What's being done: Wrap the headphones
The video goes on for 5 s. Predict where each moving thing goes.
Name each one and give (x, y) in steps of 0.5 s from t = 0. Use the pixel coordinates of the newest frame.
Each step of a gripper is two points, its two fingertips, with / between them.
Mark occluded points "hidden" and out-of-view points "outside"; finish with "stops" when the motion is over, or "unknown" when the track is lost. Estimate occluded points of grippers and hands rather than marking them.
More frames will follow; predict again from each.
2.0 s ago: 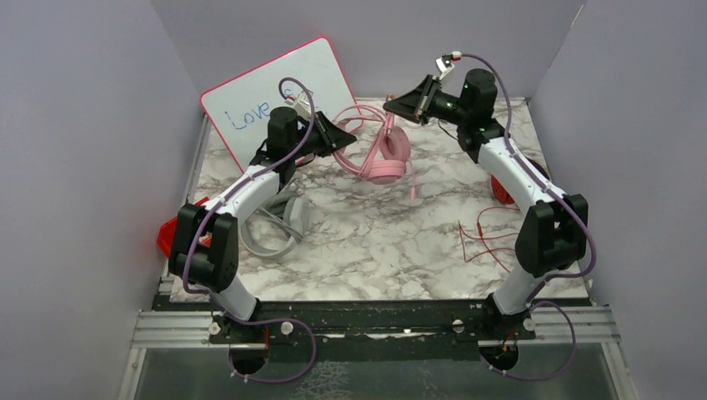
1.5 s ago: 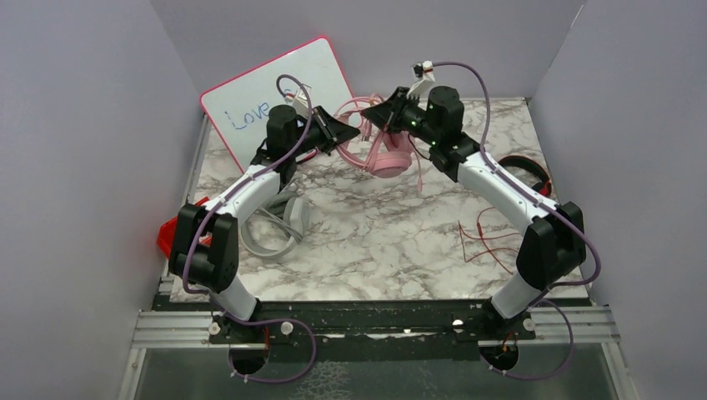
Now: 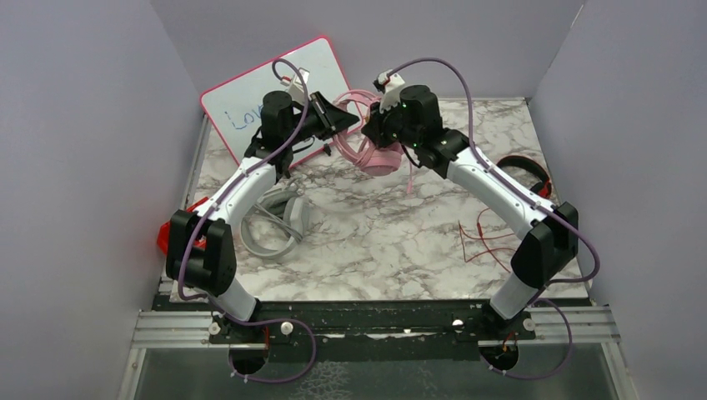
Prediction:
pink headphones: (368, 133) (368, 133) (363, 135) (366, 165) (369, 196) (371, 226) stops
red and black headphones: (521, 182) (521, 182) (521, 182) (521, 182) (521, 182) (521, 182) (521, 182) (515, 180) (467, 163) (417, 148) (391, 152)
robot's left gripper: (357, 117)/(358, 117) (356, 118)/(357, 117) (353, 122)/(353, 121) (362, 179)/(363, 179) (366, 209)/(367, 208) (353, 212)/(366, 208) (343, 195)/(363, 191) (338, 170)/(360, 169) (334, 152)/(359, 153) (352, 144)/(370, 141) (367, 153)/(380, 145)
robot's right gripper: (362, 130)/(364, 129) (362, 135)/(378, 129) (386, 135)/(411, 126) (418, 128)/(444, 122) (449, 134)/(472, 138) (489, 155)/(514, 165) (493, 166)/(518, 175) (490, 161)/(507, 170) (478, 169)/(480, 170) (390, 156)/(391, 155) (367, 171)/(368, 169)

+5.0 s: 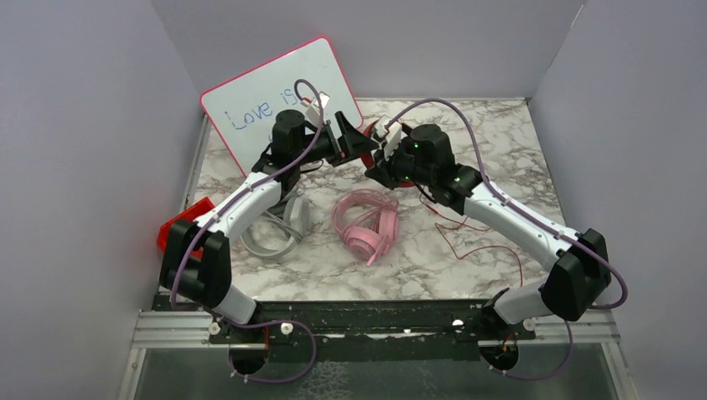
red and black headphones: (391, 152) (383, 150) (364, 142) (345, 97) (348, 56) (348, 45) (348, 33) (347, 29) (338, 20) (317, 8) (310, 4)
robot's left gripper: (365, 153)/(379, 145) (371, 144)/(380, 141) (350, 132)/(356, 130) (327, 85)/(331, 81) (321, 40)/(322, 37) (318, 23)/(320, 20) (318, 13)/(319, 10) (318, 9)/(320, 6) outside outside outside
robot's right gripper: (368, 170)/(369, 168) (360, 172)/(362, 170) (360, 166)/(379, 142) (420, 124)/(451, 112) (400, 152)/(418, 136) (421, 153)/(440, 145) (413, 178)/(430, 170) (402, 187)/(414, 178) (410, 160)/(410, 160) (449, 166)/(451, 166) (406, 152)/(417, 144)

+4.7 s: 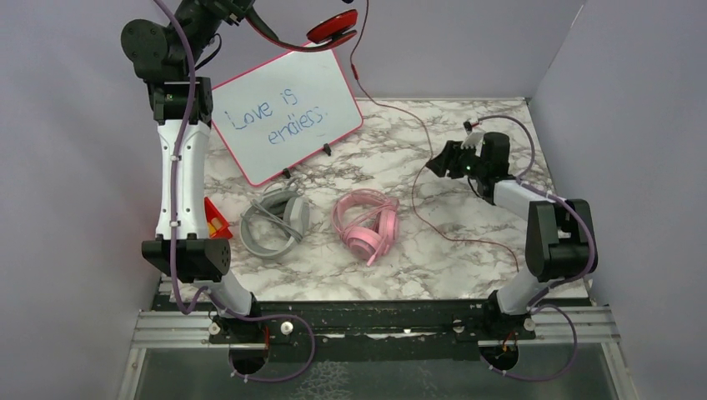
red and black headphones: (307, 2) (313, 6) (319, 10) (329, 14) (330, 13) (352, 40) (382, 84) (391, 130) (398, 159) (389, 143) (383, 124)
robot's left gripper: outside outside outside outside outside outside (373, 64)/(370, 60) (387, 114)/(386, 111) (383, 140)/(387, 139) (372, 133)/(378, 132) (365, 108)/(372, 106)
robot's right gripper: (426, 164)/(438, 162) (401, 142)/(409, 129) (379, 132)/(385, 115) (375, 132)/(381, 116) (375, 141)/(379, 126) (384, 123)/(384, 123) (430, 59)/(430, 59) (425, 53)/(426, 53) (421, 61)/(421, 61) (405, 61)/(406, 61) (393, 76)/(393, 76)

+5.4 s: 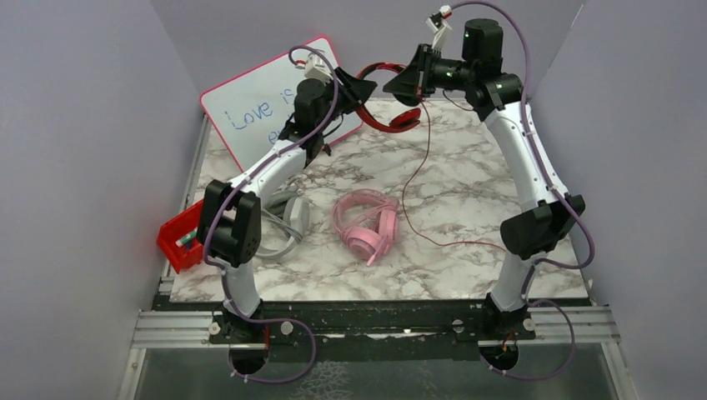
red and black headphones: (388, 98) (385, 63) (384, 48) (385, 38) (388, 59) (393, 96) (388, 149) (378, 133) (369, 116) (366, 65) (362, 25)
robot's left gripper: (368, 86)/(373, 83) (362, 61)/(363, 55) (361, 45)/(360, 40) (361, 35)/(358, 30) (362, 27)/(358, 22) (371, 56)/(366, 51) (377, 131)/(375, 127) (376, 146)/(377, 144) (352, 94)/(353, 93) (342, 34)/(341, 34) outside
robot's right gripper: (382, 90)/(383, 90) (378, 121)/(379, 121) (381, 136)/(387, 134) (382, 163)/(389, 151) (390, 177)/(394, 167) (404, 140)/(404, 139) (414, 99)/(415, 99) (421, 92)/(421, 92) (436, 146)/(450, 148) (424, 139)/(439, 131) (425, 151)/(430, 142)

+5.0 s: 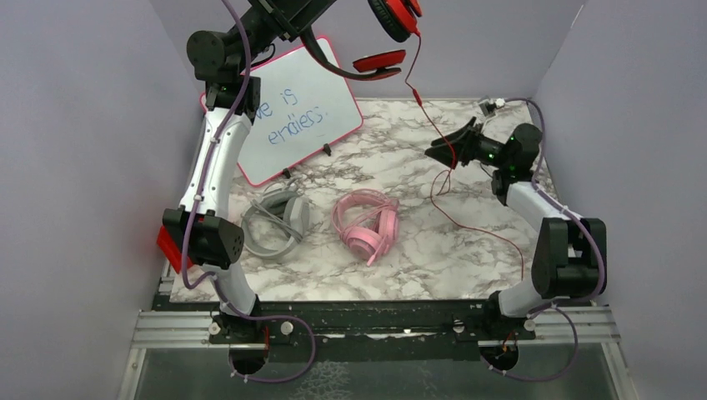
red and black headphones: (361, 22) (359, 18) (360, 17) (360, 15) (360, 14) (360, 14) (360, 16) (372, 28) (386, 47) (407, 153) (411, 180)
robot's left gripper: outside outside outside outside outside outside outside outside (370, 17)/(368, 17) (408, 161)/(409, 159) (401, 161)/(405, 160)
robot's right gripper: (426, 150)/(432, 142) (435, 137)/(445, 133) (440, 142)/(450, 136) (422, 179)/(427, 172) (421, 188)/(425, 182) (419, 187)/(420, 186) (419, 182)/(421, 180) (420, 182)/(424, 179) (429, 150)/(430, 150) (438, 82)/(438, 82) (442, 65)/(443, 65)

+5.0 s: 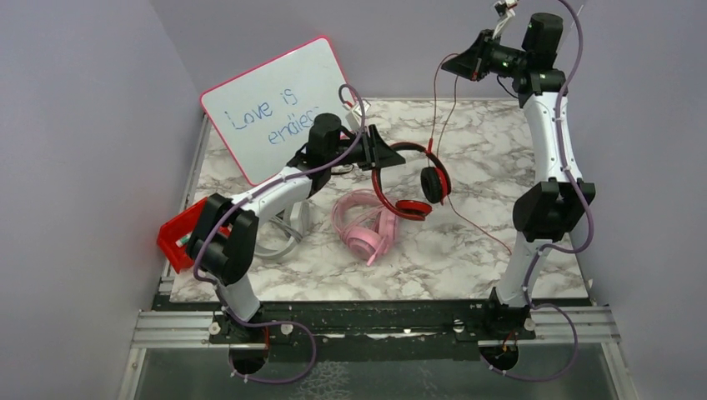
red and black headphones: (411, 181) (407, 162) (402, 139) (395, 112) (395, 74) (397, 32) (398, 33) (395, 71) (390, 86) (381, 53) (383, 33)
robot's left gripper: (401, 162)/(405, 161) (395, 146)/(400, 144) (381, 128)/(387, 125) (374, 105)/(380, 101) (372, 45)/(374, 40) (373, 15)/(372, 9) (375, 31)/(372, 25) (378, 63)/(374, 59) (376, 74)/(372, 70) (362, 34)/(357, 30) (360, 10)/(356, 7)
robot's right gripper: (442, 66)/(442, 66) (433, 64)/(434, 63) (409, 75)/(409, 75) (377, 96)/(378, 96) (375, 116)/(375, 115) (380, 126)/(380, 126) (390, 122)/(391, 121) (405, 102)/(408, 101) (400, 140)/(410, 136) (402, 175)/(413, 176) (418, 174)/(430, 178)

